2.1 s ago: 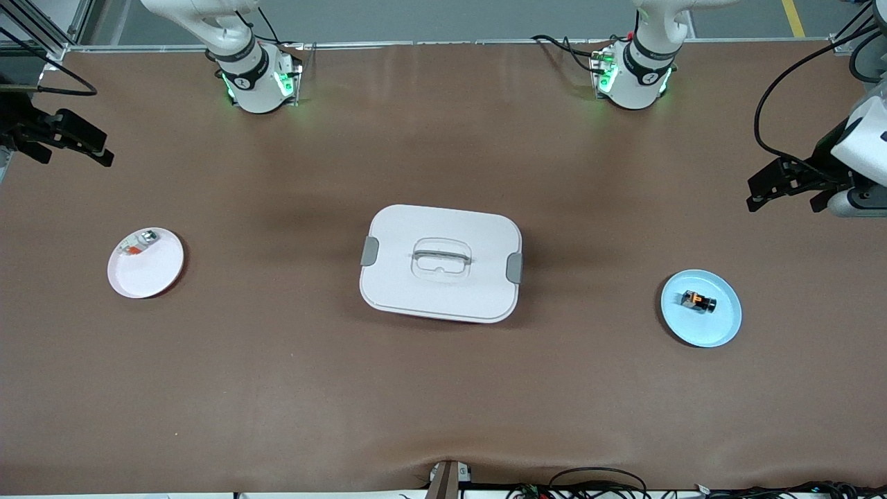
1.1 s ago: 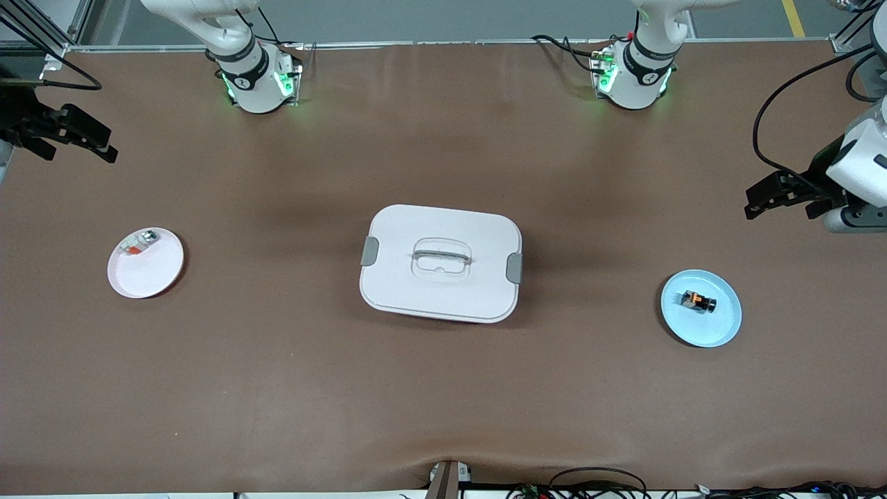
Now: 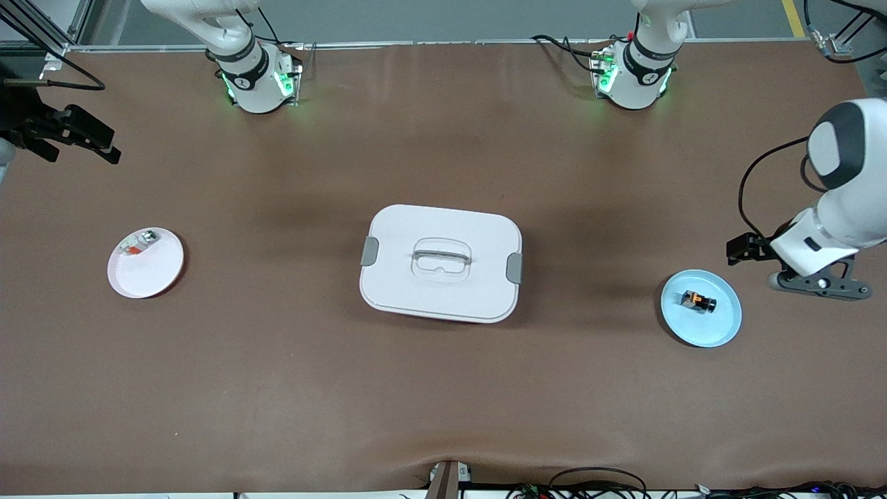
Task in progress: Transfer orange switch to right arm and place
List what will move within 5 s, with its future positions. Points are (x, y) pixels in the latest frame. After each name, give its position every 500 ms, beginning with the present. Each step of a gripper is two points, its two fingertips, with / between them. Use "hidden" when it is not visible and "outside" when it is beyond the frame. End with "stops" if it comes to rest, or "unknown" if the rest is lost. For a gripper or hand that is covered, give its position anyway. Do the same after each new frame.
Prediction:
robot's left gripper: (731, 262)/(781, 270) (709, 281)/(754, 292) (689, 291)/(731, 302) (686, 294)/(727, 307) (680, 294)/(718, 306) (680, 294)/(718, 306) (679, 294)/(716, 306) (680, 294)/(717, 307) (679, 294)/(716, 307) (685, 297)/(712, 306) (689, 301)/(718, 310)

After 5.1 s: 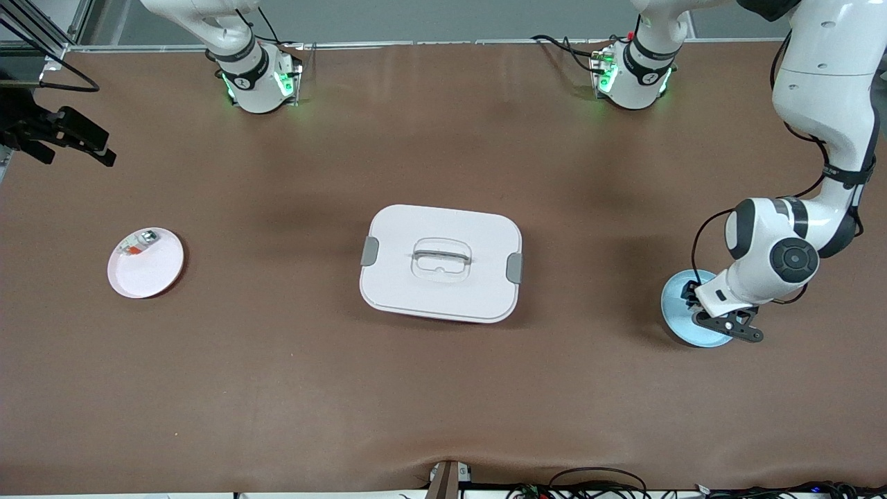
orange and black switch: (700, 301) (710, 296) (721, 291) (691, 294) (653, 292) (607, 281) (565, 268) (518, 257) (480, 247) (442, 234) (409, 215)
robot's left gripper: (691, 302)/(720, 311) (709, 295)/(741, 304) (713, 291)/(746, 295) (696, 296)/(728, 290) (646, 293)/(674, 279) (598, 280)/(622, 260) (559, 265)/(581, 242) (502, 256)/(516, 227) (459, 251)/(464, 217) (436, 246)/(434, 210) (403, 225)/(403, 189)
robot's right gripper: (55, 159)/(111, 161) (55, 159)/(111, 161) (54, 160)/(111, 162) (51, 161)/(108, 163) (49, 161)/(105, 164) (49, 162)/(105, 164) (45, 165)/(101, 168) (42, 169)/(98, 172) (43, 172)/(99, 175) (77, 175)/(129, 174) (142, 176)/(183, 167)

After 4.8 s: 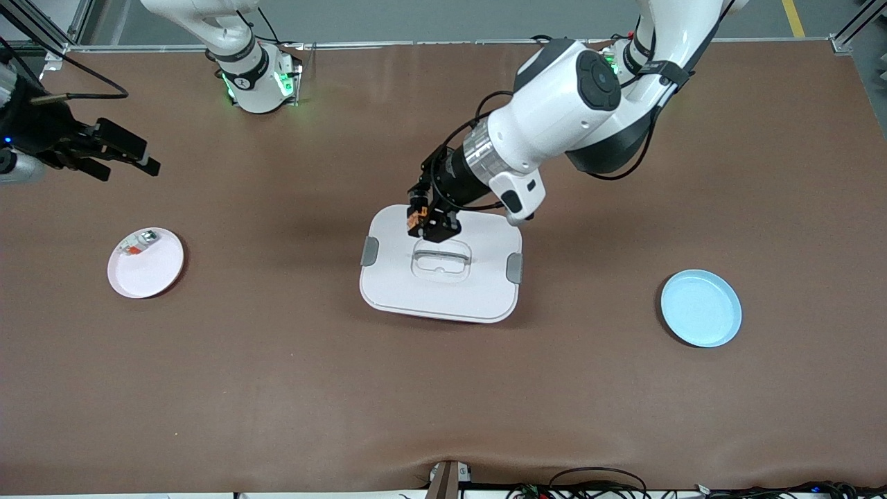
orange and black switch: (416, 220) (394, 202) (388, 198) (383, 194) (378, 190) stops
robot's left gripper: (411, 232)/(410, 196) (390, 213)/(392, 178) (381, 205)/(385, 170) (378, 204)/(381, 170) (377, 205)/(380, 171) (374, 205)/(377, 171) (369, 207)/(371, 173) stops
robot's right gripper: (112, 175)/(158, 170) (207, 184)/(240, 171) (275, 188)/(304, 168) (336, 202)/(365, 184) (358, 206)/(388, 190) (359, 205)/(389, 189) (360, 189)/(389, 172) (355, 189)/(384, 172) (357, 198)/(387, 179) (359, 205)/(389, 187) (375, 201)/(389, 192)

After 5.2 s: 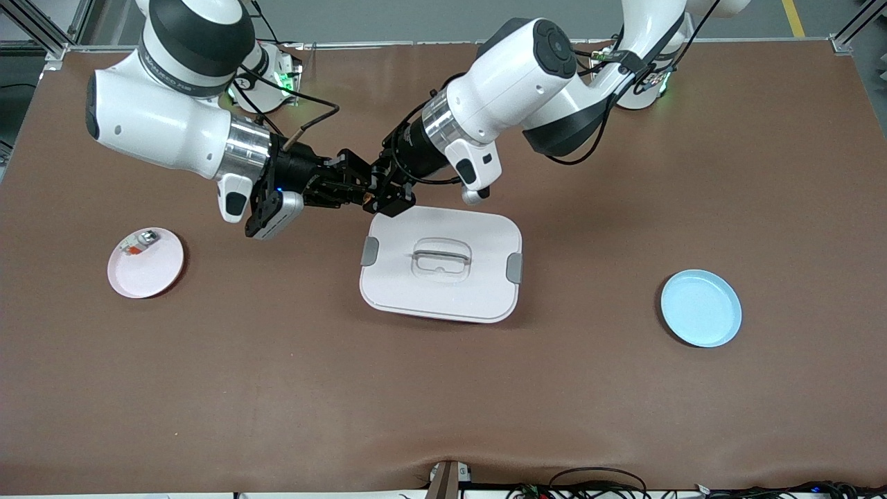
orange and black switch: (371, 191) (367, 200) (338, 211) (276, 224) (214, 237) (177, 247) (157, 255) (137, 262) (127, 261) (136, 266) (143, 268)
robot's left gripper: (367, 208)/(370, 174) (367, 210)/(371, 168) (370, 214)/(375, 169) (379, 212)/(383, 167) (414, 219)/(422, 174) (434, 214)/(457, 178) (499, 198)/(537, 177) (583, 195)/(639, 196) (662, 213)/(722, 222) (703, 222)/(765, 228) (730, 227)/(792, 230)
robot's right gripper: (375, 201)/(389, 192) (375, 203)/(388, 194) (354, 219)/(369, 209) (291, 236)/(307, 223) (213, 247)/(226, 230) (152, 257)/(161, 239) (132, 272)/(139, 254) (137, 268)/(143, 252) (125, 267)/(131, 252) (138, 272)/(144, 258) (145, 275)/(149, 261)

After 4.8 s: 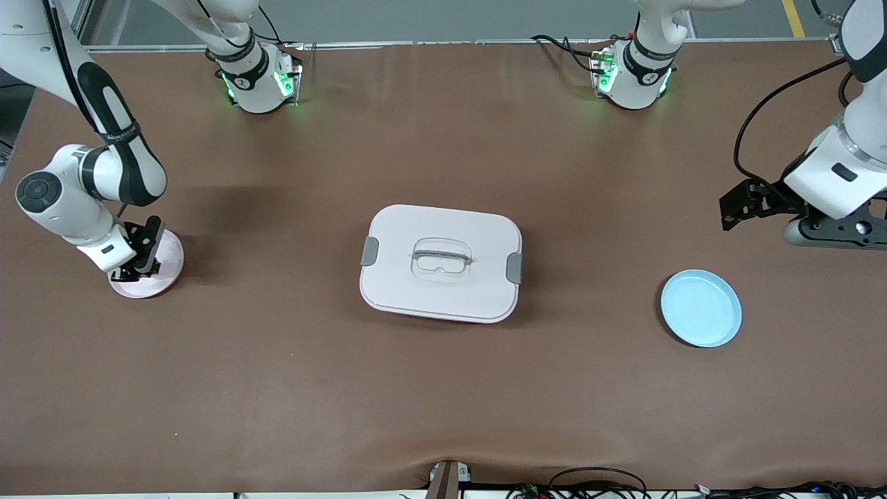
robot's left gripper: (726, 226)/(787, 230) (738, 228)/(796, 230) (763, 231)/(820, 230) (742, 230)/(799, 229) (741, 225)/(797, 222) (745, 224)/(802, 221) stops
robot's right gripper: (144, 275)/(149, 261) (144, 275)/(149, 260) (147, 275)/(152, 261) (140, 282)/(152, 252) (118, 273)/(137, 240) (94, 257)/(122, 224) (76, 235)/(116, 206) (103, 226)/(152, 213) (90, 214)/(144, 214) (55, 198)/(114, 199) (56, 182)/(115, 183)

